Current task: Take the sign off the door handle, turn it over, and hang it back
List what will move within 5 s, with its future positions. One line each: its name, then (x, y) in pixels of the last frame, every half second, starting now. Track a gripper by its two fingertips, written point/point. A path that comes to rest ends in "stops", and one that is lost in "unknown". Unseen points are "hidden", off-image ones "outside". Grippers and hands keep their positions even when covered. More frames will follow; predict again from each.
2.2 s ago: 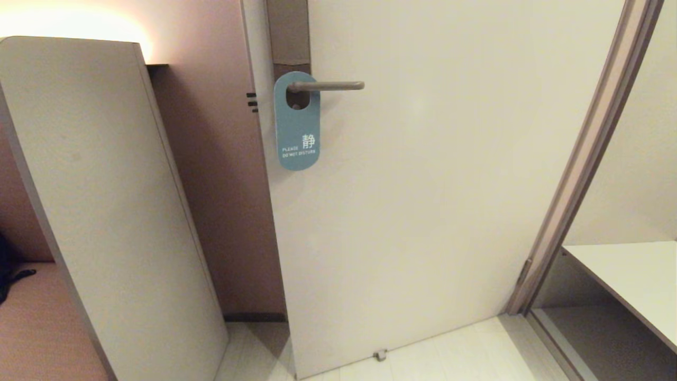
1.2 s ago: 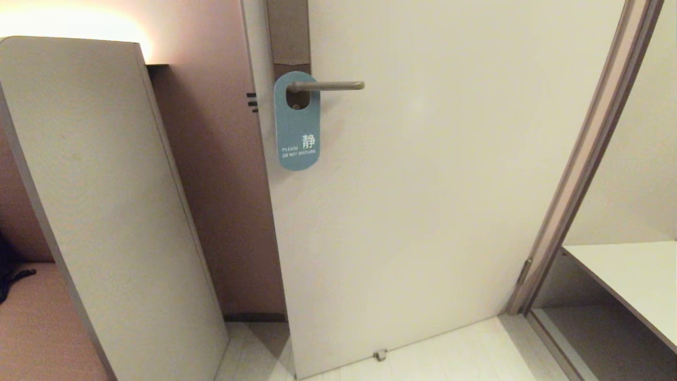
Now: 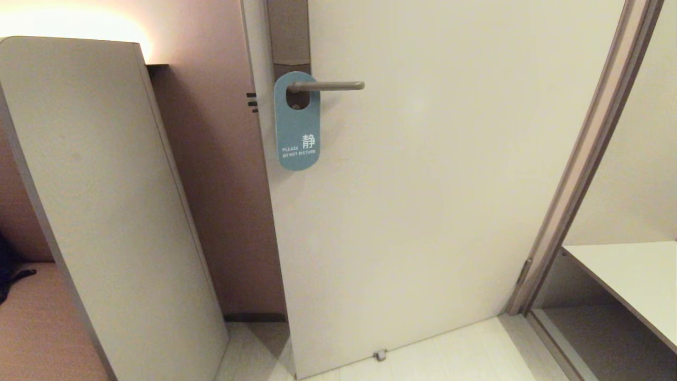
robot's left gripper: outside outside (20, 236)/(22, 236) (135, 139)/(136, 139) (210, 128)/(211, 128) (242, 141)/(245, 143) (251, 141)/(266, 148) (258, 136)/(277, 144) (279, 130)/(300, 137) (287, 132)/(308, 139) (305, 131)/(326, 139)

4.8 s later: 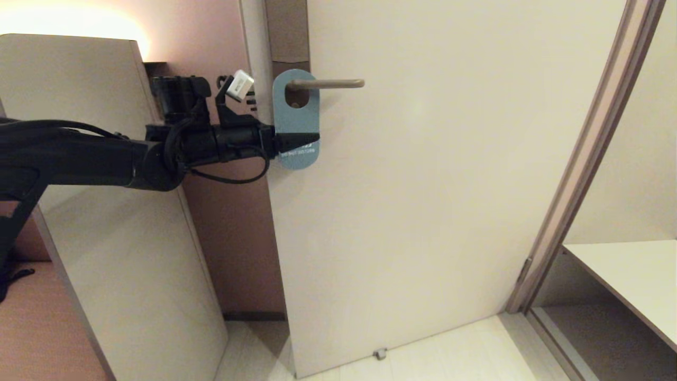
blue do-not-disturb sign: (297, 121) (297, 121) (299, 121) (303, 120) (303, 116) (312, 114) (315, 116) (321, 115) (328, 117) (338, 114) (343, 115)
robot's left gripper: (296, 131)/(318, 139) (308, 132)/(330, 139) (308, 130)/(327, 137) (316, 128)/(317, 129) (318, 122)/(318, 122) (329, 119)/(329, 119) (327, 125)/(328, 125) (331, 124)/(332, 124) (333, 124)/(334, 124) (341, 120)/(342, 121) (353, 123)/(354, 123)

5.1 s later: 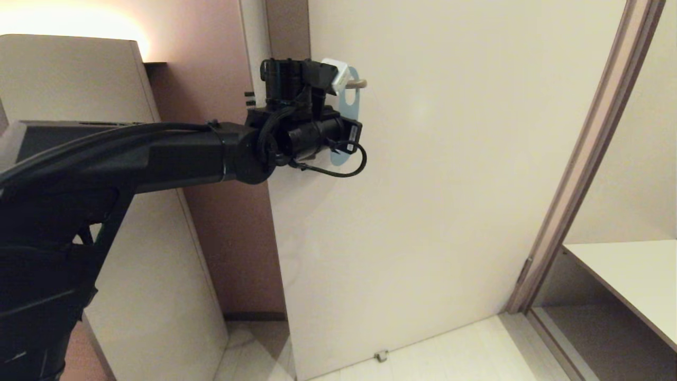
blue do-not-disturb sign: (344, 115) (346, 118) (347, 119) (346, 115) (353, 113) (352, 110) (349, 106) (351, 107) (357, 113) (358, 116) (349, 111)
robot's left gripper: (353, 124)/(354, 124) (355, 131)/(356, 131) (356, 131)/(357, 131) (356, 124)/(358, 125) (366, 121)/(368, 122) (374, 122)/(376, 122) (368, 115)/(370, 116) (358, 114)/(359, 115) (367, 119)/(369, 120) (376, 126)/(377, 126) (358, 120)/(359, 121)

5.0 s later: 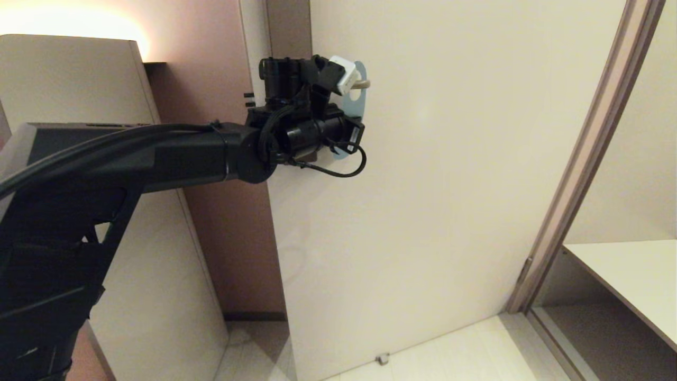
blue do-not-disturb sign: (349, 111) (348, 107) (346, 102) (352, 106) (360, 111) (367, 113) (380, 116) (411, 121) (441, 119) (467, 115) (483, 147)
robot's left gripper: (358, 120)/(359, 121) (355, 116)/(356, 117) (357, 111)/(358, 111) (377, 115)/(379, 116) (374, 117)/(375, 118) (368, 120)/(369, 121) (380, 125)/(381, 126) (413, 132)/(414, 133) (444, 133)/(445, 133) (475, 127)/(477, 127) (492, 164)/(493, 165)

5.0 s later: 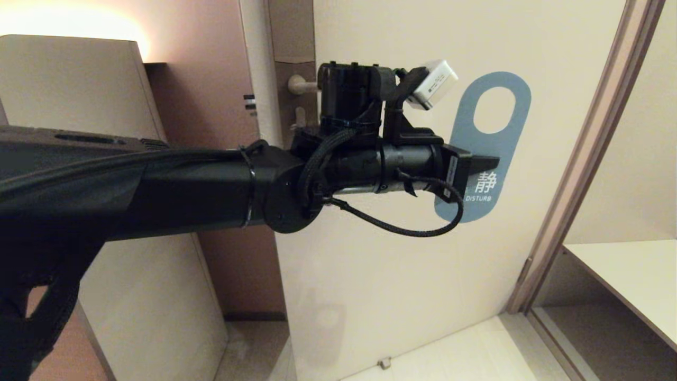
blue do-not-disturb sign: (483, 147) (483, 164) (482, 181) (480, 180) (479, 177) (481, 176) (478, 179) (475, 182) (470, 181) (470, 185) (476, 187)
robot's left gripper: (492, 164)/(493, 165) (500, 179)/(502, 180) (493, 194)/(495, 194) (490, 191)/(492, 192) (489, 188)/(491, 189) (492, 188)/(493, 189) (491, 191)/(493, 191) (485, 194)/(487, 195) (481, 194)/(483, 194) (481, 193)/(482, 194) (488, 199)/(490, 200)
robot's right gripper: outside outside outside outside (625, 266)/(626, 265) (560, 249)/(560, 248) (524, 228)/(524, 228) (514, 226)/(514, 225) (510, 234)/(521, 225) (509, 243)/(527, 225) (491, 236)/(512, 213)

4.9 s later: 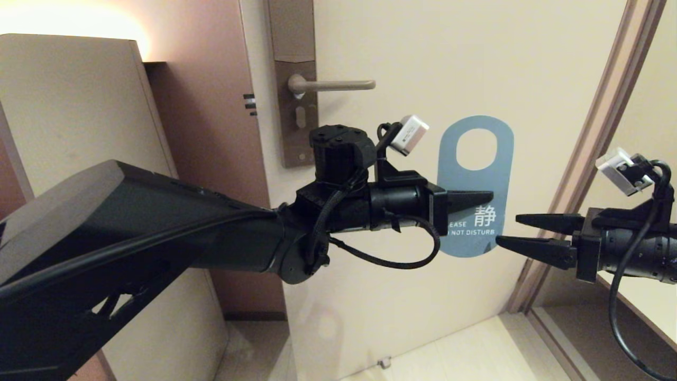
blue do-not-disturb sign: (474, 186) (481, 189) (483, 188) (488, 191) (489, 197) (489, 203) (487, 209) (487, 210) stops
robot's left gripper: (486, 197)/(487, 198) (493, 201)/(494, 202) (500, 198)/(501, 199) (507, 202)/(508, 202) (511, 202)/(512, 202) (507, 211)/(508, 211) (505, 217)/(506, 217) (506, 215)/(507, 216) (505, 218)/(506, 218) (503, 223)/(504, 223) (503, 223)/(504, 224)
robot's right gripper: (499, 237)/(519, 216) (475, 246)/(493, 218) (474, 253)/(489, 220) (481, 257)/(492, 224) (484, 266)/(491, 231) (484, 271)/(491, 235) (484, 265)/(491, 230) (480, 263)/(487, 226) (478, 265)/(485, 228) (480, 257)/(483, 239) (481, 249)/(482, 248)

